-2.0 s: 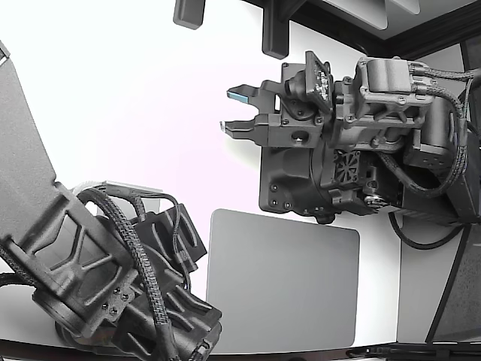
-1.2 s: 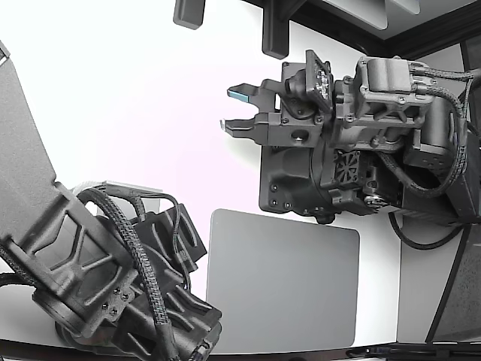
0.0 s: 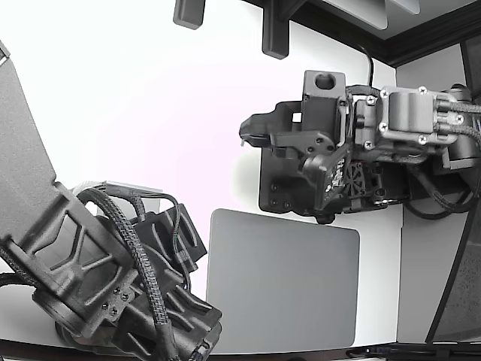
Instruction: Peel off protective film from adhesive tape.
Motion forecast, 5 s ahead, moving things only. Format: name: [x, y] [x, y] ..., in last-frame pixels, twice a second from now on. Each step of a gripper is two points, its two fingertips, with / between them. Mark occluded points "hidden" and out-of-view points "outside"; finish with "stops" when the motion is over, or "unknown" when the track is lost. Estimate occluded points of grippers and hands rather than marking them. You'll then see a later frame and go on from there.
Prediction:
right gripper: [240, 130]/[241, 137] [228, 138]/[226, 144] [219, 147]/[219, 151] [203, 157]/[203, 161] [189, 159]/[189, 163] [183, 162]/[183, 165] [176, 172]/[177, 175] [169, 176]/[170, 180] [166, 176]/[167, 180] stops

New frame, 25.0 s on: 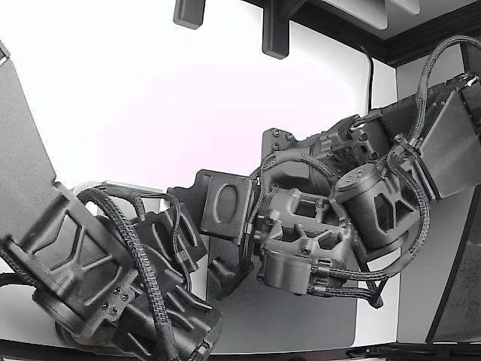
right gripper: [167, 193]/[168, 197] [167, 194]/[168, 198] [168, 193]/[168, 197] [166, 194]/[167, 198] [166, 193]/[166, 197] [167, 192]/[168, 195] [171, 188]/[171, 191] [183, 174]/[183, 178] [196, 160]/[195, 165] [224, 137]/[221, 154] [261, 94]/[249, 129]

